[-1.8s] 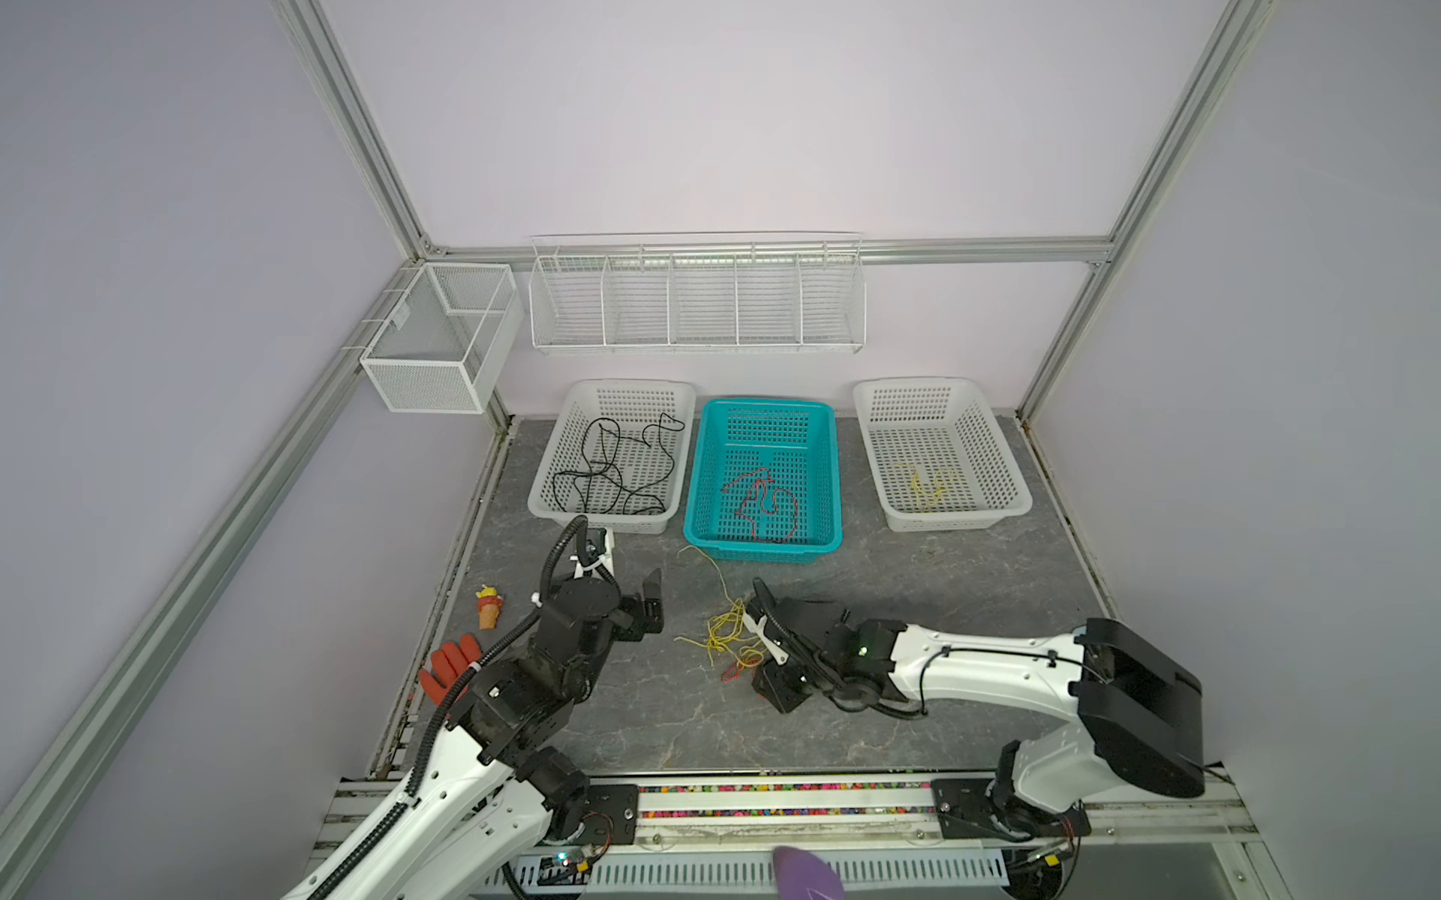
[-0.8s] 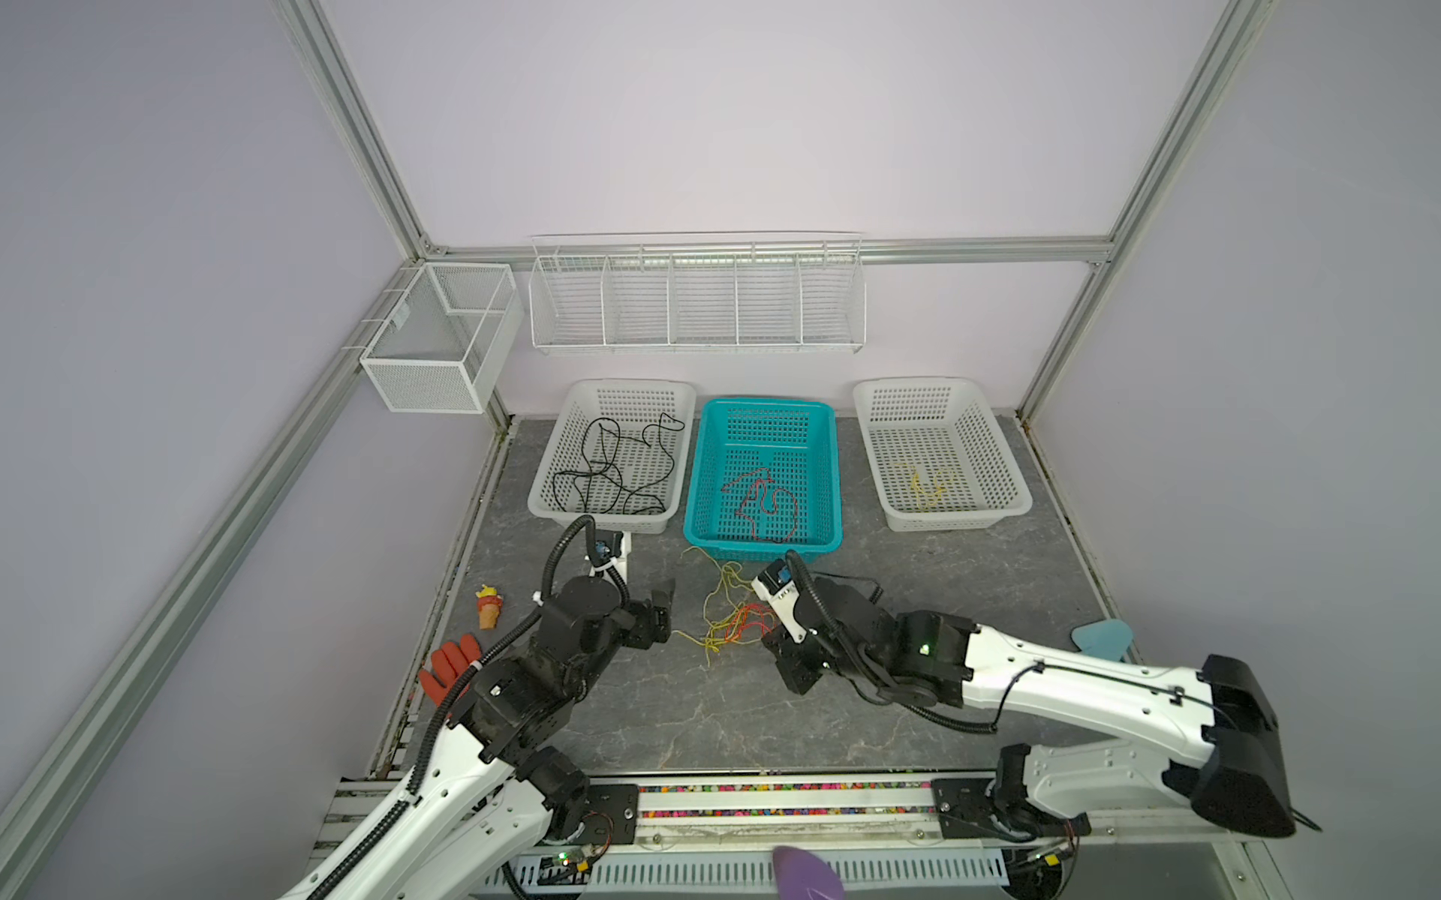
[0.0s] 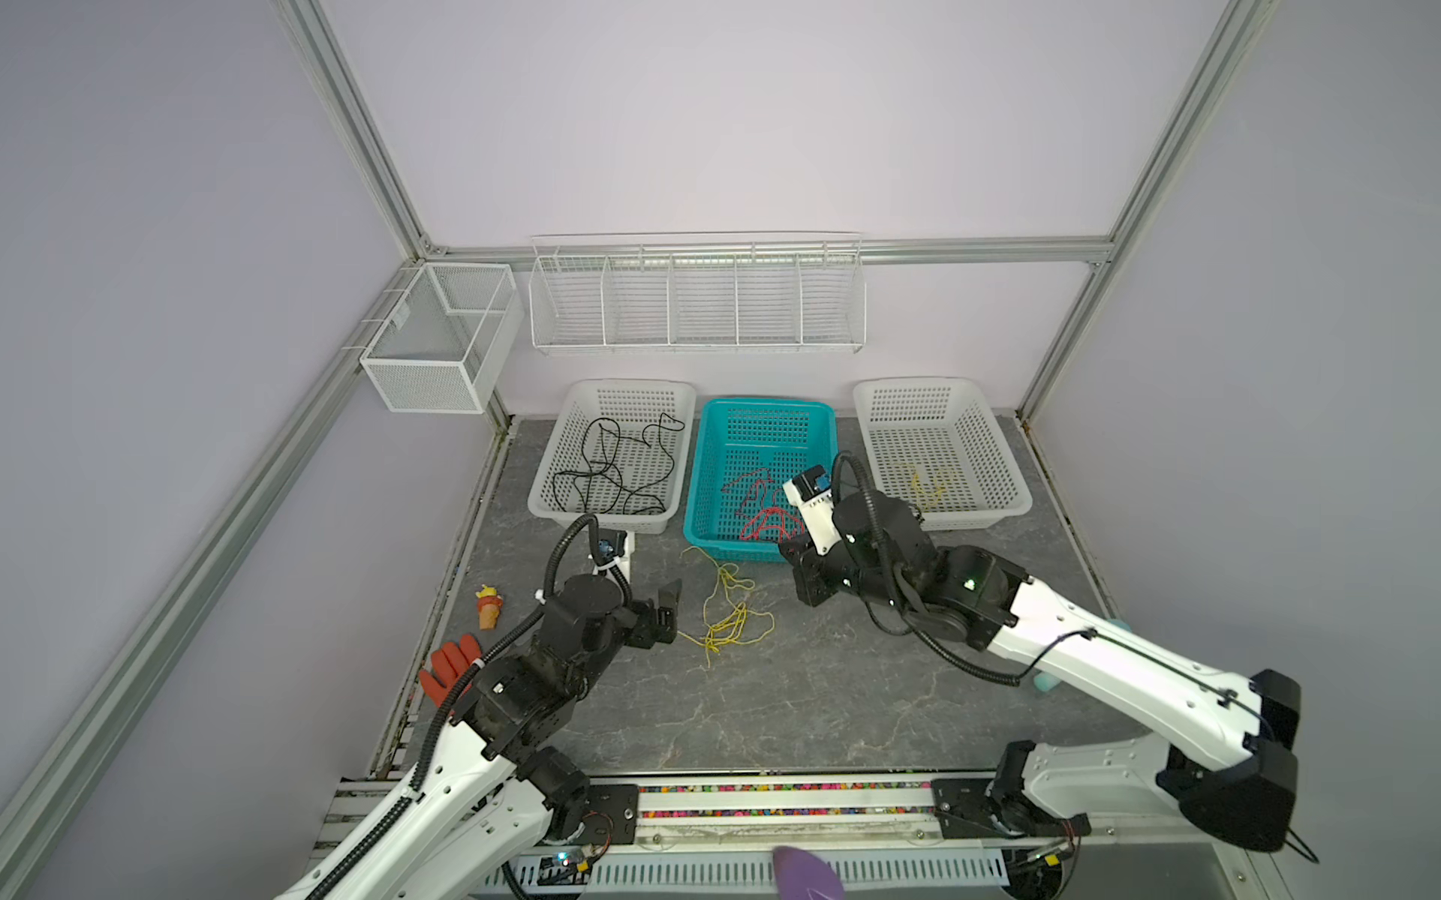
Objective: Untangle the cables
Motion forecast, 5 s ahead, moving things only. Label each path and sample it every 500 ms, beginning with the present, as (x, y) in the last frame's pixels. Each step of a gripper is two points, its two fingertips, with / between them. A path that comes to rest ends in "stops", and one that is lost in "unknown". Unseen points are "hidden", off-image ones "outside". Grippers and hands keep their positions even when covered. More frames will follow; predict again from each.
red cable: (768, 524) (761, 496) (765, 508) (766, 518) stops
robot's right gripper: (780, 548)/(782, 547) (779, 506)/(781, 505) (770, 509)/(777, 508) (763, 525)/(785, 520) (741, 599)/(764, 588) (746, 618)/(767, 607) (753, 616)/(773, 609) (753, 612)/(771, 607) (738, 617)/(757, 609) (721, 651)/(743, 640) (721, 639)/(742, 632)

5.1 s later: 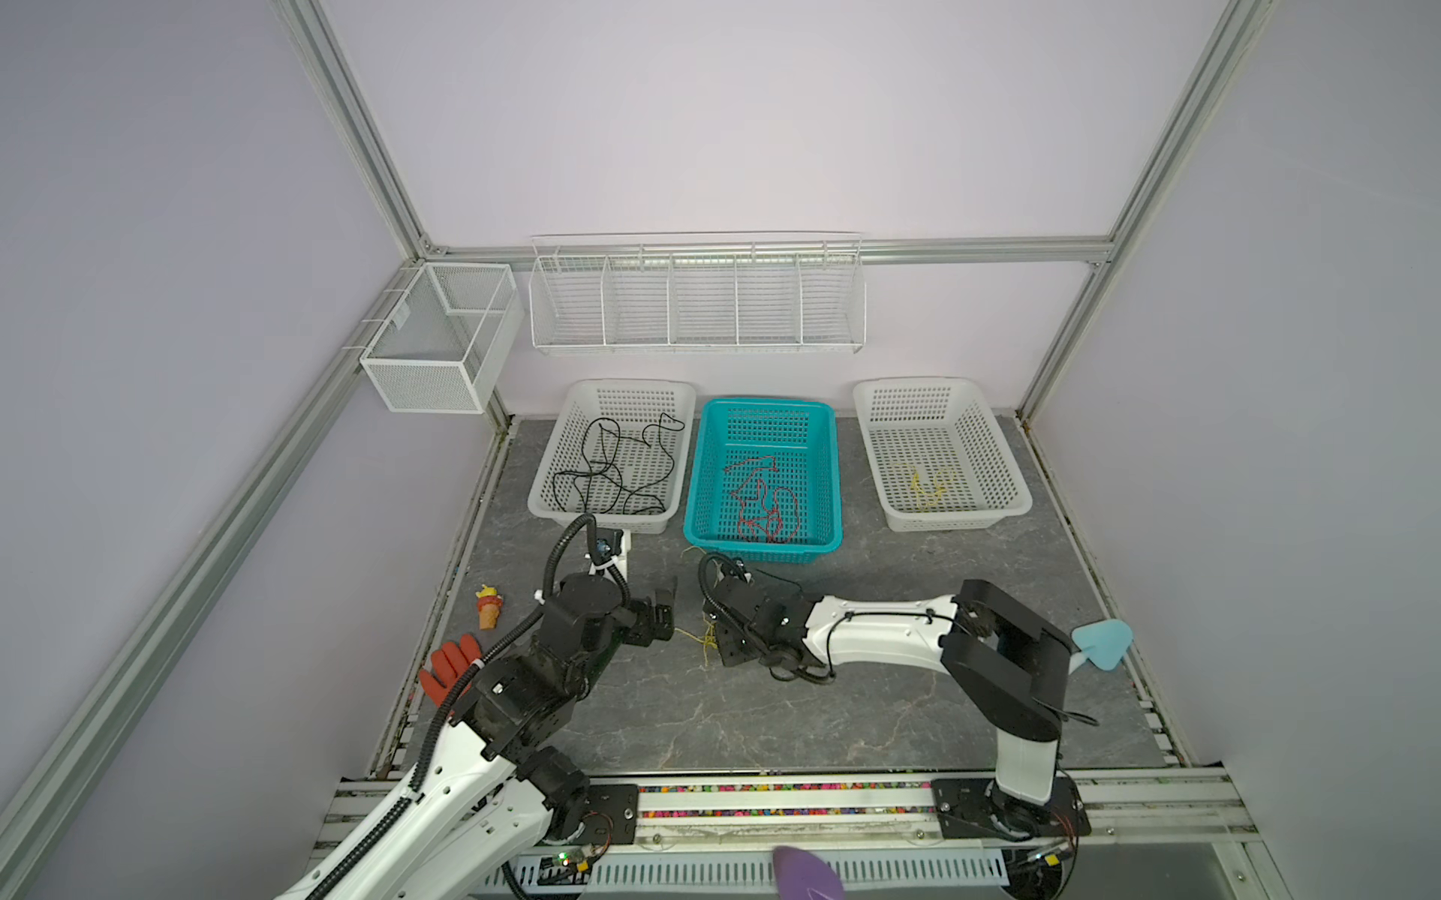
yellow cable: (712, 603) (696, 592) (694, 592) (697, 592) (707, 596) (710, 596) (702, 598) (684, 603) stops
robot's left gripper: (608, 572)/(673, 580) (611, 573)/(676, 582) (628, 578)/(691, 586) (646, 621)/(696, 612) (665, 609)/(693, 600) (680, 596)/(692, 592) (677, 606)/(680, 605) (667, 608)/(670, 607) (664, 628)/(667, 627) stops
robot's right gripper: (723, 636)/(741, 631) (731, 633)/(732, 633) (724, 641)/(735, 636) (742, 616)/(771, 603) (796, 619)/(829, 600) (811, 627)/(844, 604) (813, 631)/(844, 608) (772, 653)/(803, 631) (719, 645)/(746, 626) (703, 640)/(720, 626) (694, 662)/(710, 647)

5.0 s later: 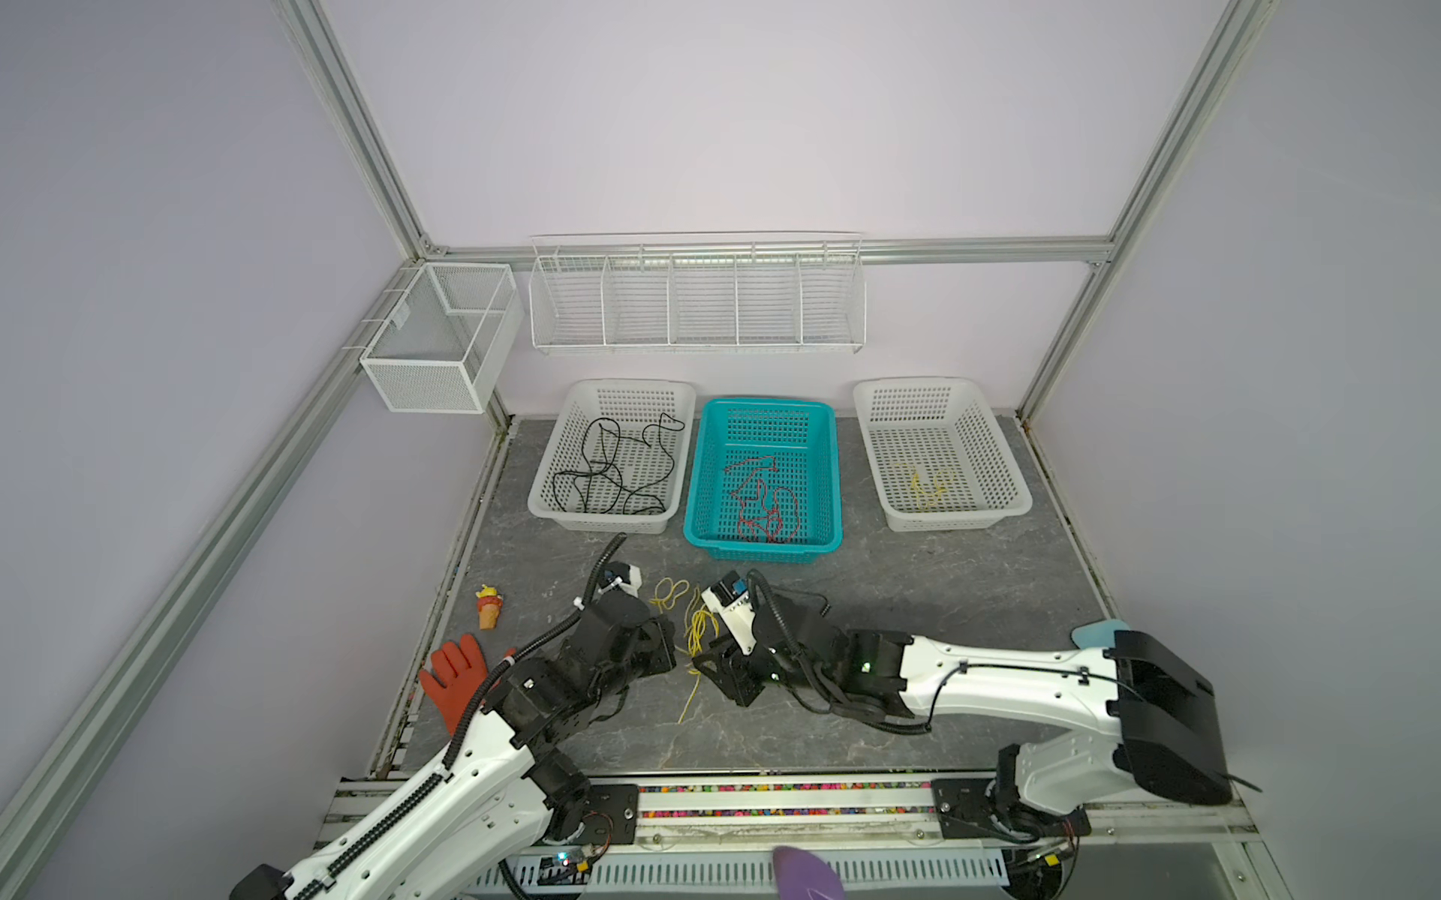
yellow cable: (680, 610) (680, 612) (682, 614) (690, 613) (703, 600) (757, 514) (852, 427) (904, 420) (924, 436) (916, 470) (910, 479)
yellow cable: (702, 632) (729, 626) (772, 605) (798, 617) (821, 627) (833, 635) (852, 644) (861, 655) stops
long yellow cable: (696, 655) (715, 646) (748, 619) (780, 633) (808, 645) (819, 657) (836, 666) (845, 677) stops
robot's left gripper: (669, 629)/(671, 628) (668, 628)/(671, 628) (669, 637)/(671, 636) (670, 638)/(673, 638) (689, 622)/(691, 621) (735, 536)/(738, 536) (846, 429)/(848, 430) (905, 435)/(907, 435) (920, 439)/(930, 438) (887, 450)/(918, 448) (815, 452)/(853, 454)
robot's right gripper: (694, 662)/(710, 647) (701, 658)/(702, 656) (765, 627)/(766, 626) (824, 611)/(826, 610) (809, 646)/(810, 645) (820, 659)/(821, 658) (837, 671)/(838, 670) (844, 682)/(845, 681) (846, 692)/(847, 691) (850, 693)/(851, 692) (852, 682)/(853, 681)

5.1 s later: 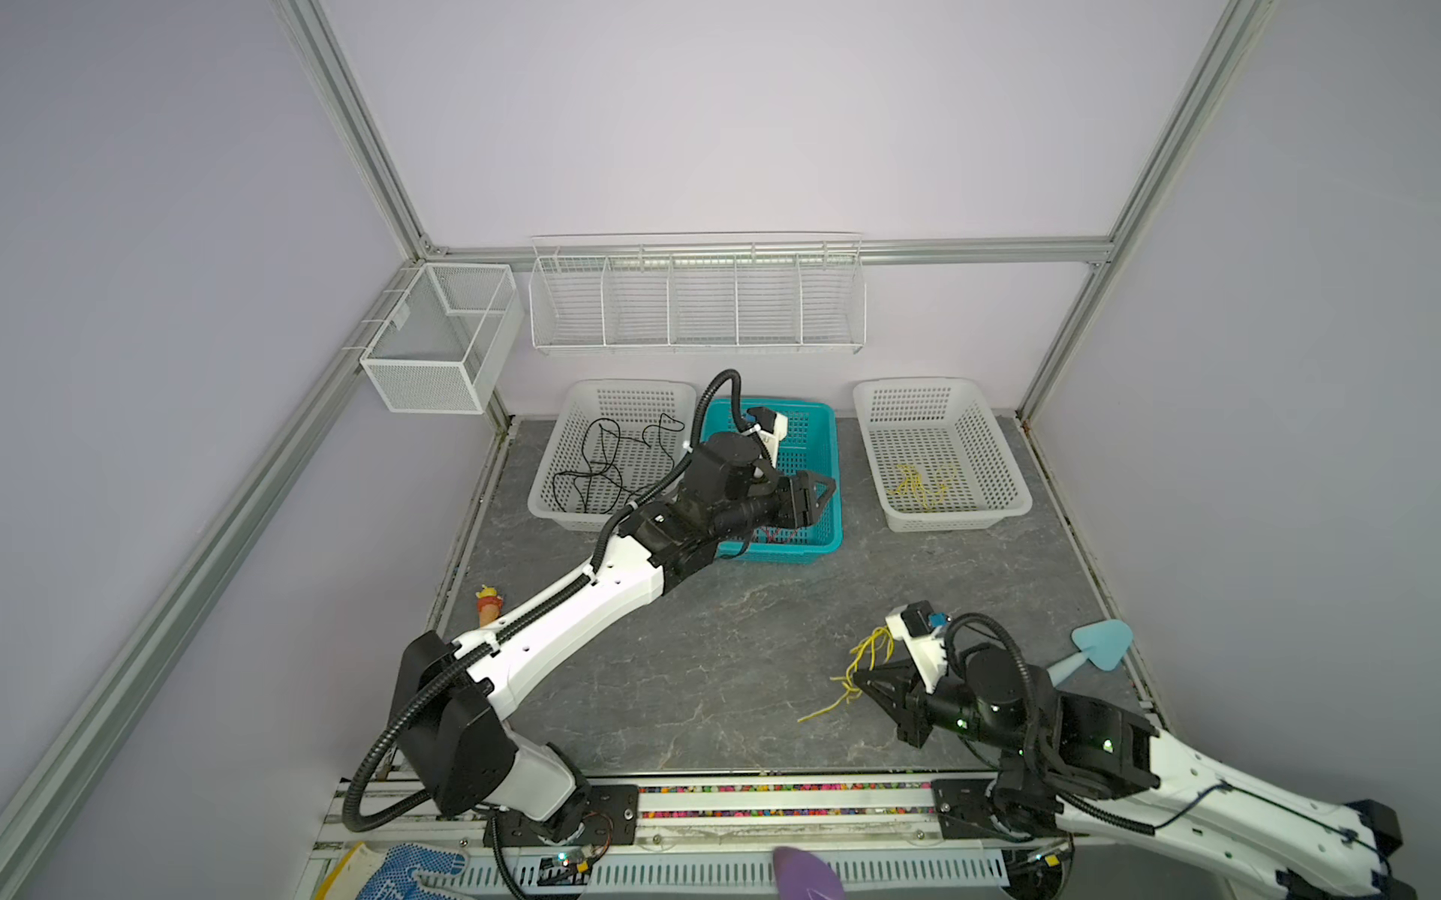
yellow cable: (871, 652) (860, 644) (849, 649) (849, 650) (849, 656) (887, 651) (919, 642) (928, 637) (907, 633) (909, 545) (918, 487)
long yellow cable: (853, 675) (842, 668) (833, 673) (834, 675) (827, 673) (814, 644) (766, 597) (696, 546) (678, 539) (711, 581) (724, 590)
robot's left gripper: (800, 483)/(836, 485) (808, 594)/(832, 604) (827, 636)/(845, 648) (832, 653)/(843, 662) (822, 654)/(824, 655) (780, 620)/(782, 622) (695, 593)/(698, 593) (621, 567)/(624, 567) (607, 555)/(611, 555) (651, 588)/(654, 589) (663, 592)/(666, 593)
robot's right gripper: (854, 677)/(855, 676) (841, 669)/(842, 667) (837, 674)/(838, 673) (837, 678)/(838, 677) (846, 681)/(847, 680) (899, 654)/(900, 653) (955, 640)/(957, 640) (943, 643)/(945, 643) (920, 641)/(921, 641) (915, 539)/(917, 539) (939, 443)/(942, 444)

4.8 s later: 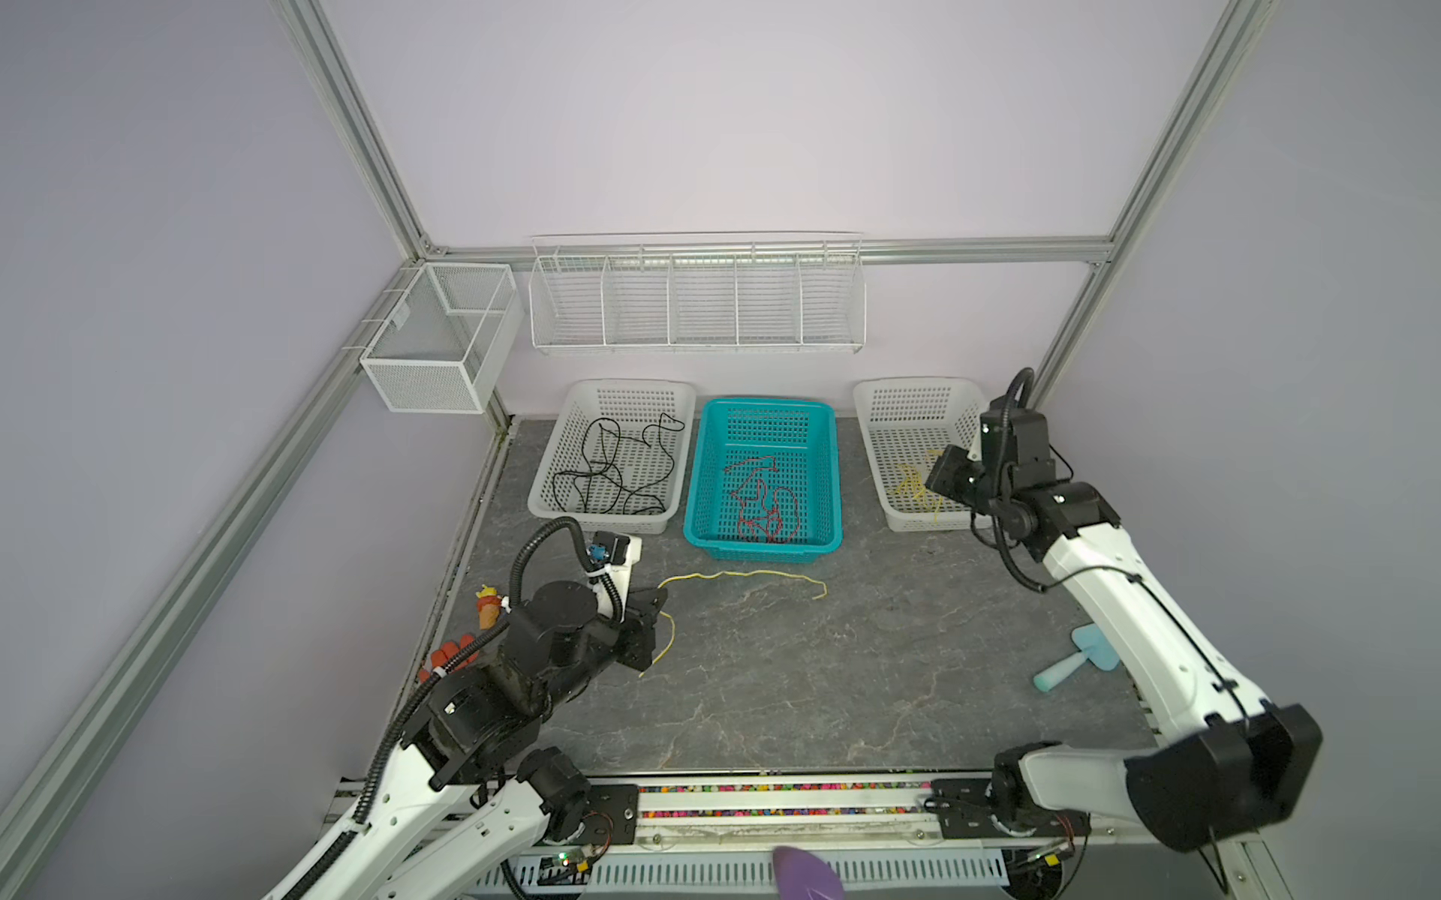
long yellow cable: (723, 589) (725, 592) (736, 598) (749, 614) (761, 622) (782, 590) (835, 506) (928, 489) stops
robot's left gripper: (662, 592)/(665, 593) (665, 592)/(668, 593) (678, 596)/(681, 597) (691, 604)/(694, 606) (694, 606)/(697, 608) (704, 603)/(707, 604) (680, 597)/(710, 614) (658, 588)/(703, 610) (640, 582)/(700, 607) stops
robot's right gripper: (940, 467)/(941, 468) (916, 446)/(924, 450) (841, 466)/(862, 469) (774, 615)/(787, 597) (766, 634)/(769, 629) (786, 581)/(787, 580) (843, 514)/(845, 514) (969, 469)/(970, 469) (985, 436)/(986, 437) (959, 432)/(961, 433) (947, 418)/(948, 419)

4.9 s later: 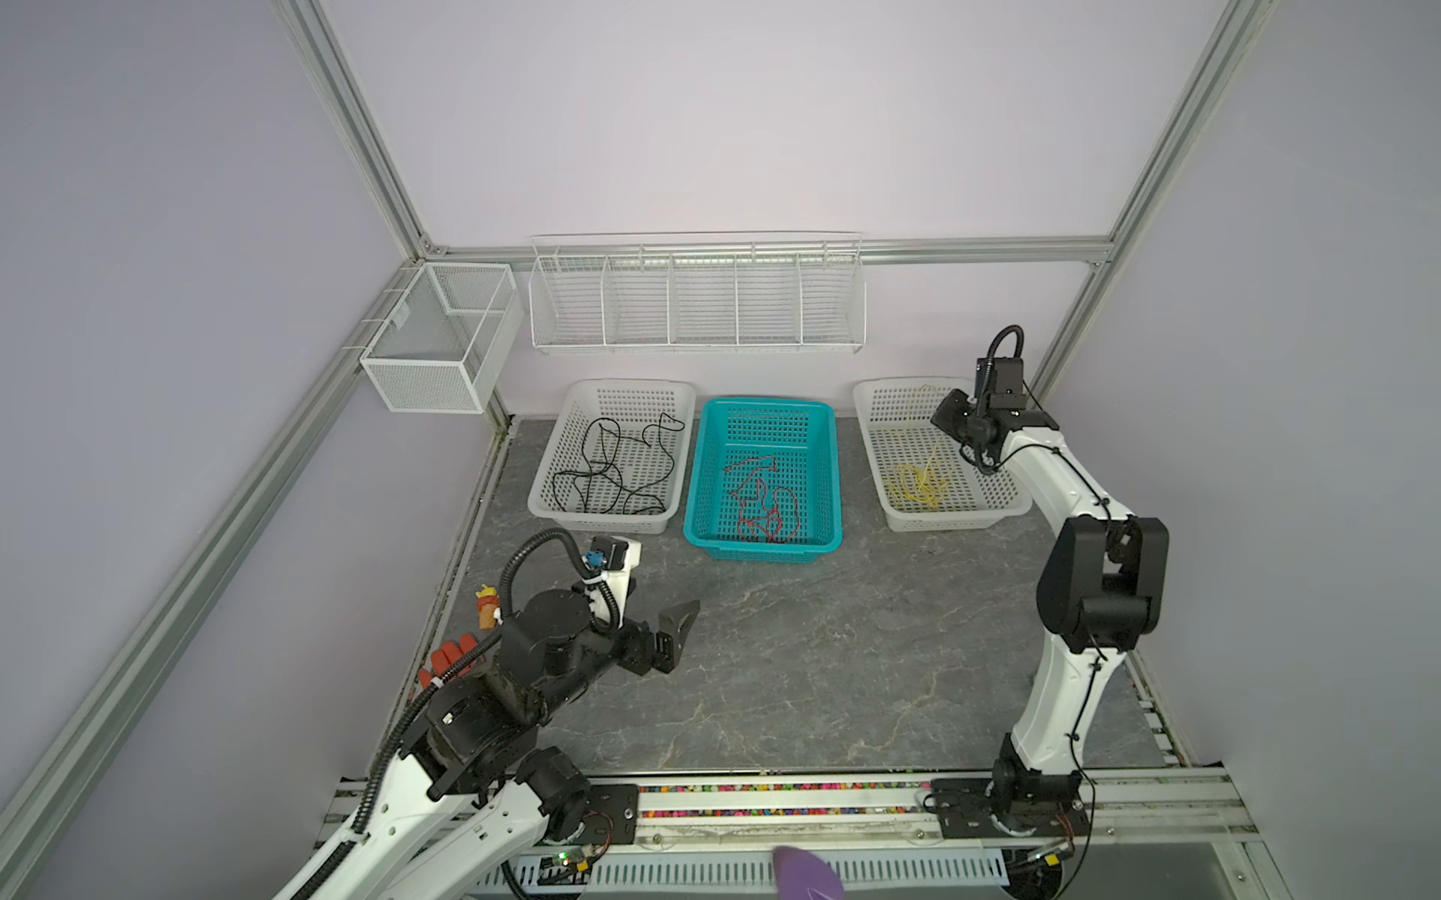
robot's left gripper: (637, 582)/(696, 605) (638, 582)/(698, 605) (638, 582)/(698, 604) (638, 583)/(698, 604) (608, 577)/(673, 584) (559, 567)/(627, 556) (507, 570)/(569, 545) (513, 559)/(572, 535) (524, 547)/(581, 527) stops
robot's right gripper: (947, 416)/(948, 417) (938, 425)/(951, 434) (960, 389)/(981, 403) (936, 428)/(972, 447) (964, 505)/(1014, 525) (985, 540)/(1043, 557) (984, 524)/(1040, 536) (982, 521)/(1037, 532) (982, 523)/(1038, 535) (976, 520)/(1031, 531) (962, 523)/(1013, 530)

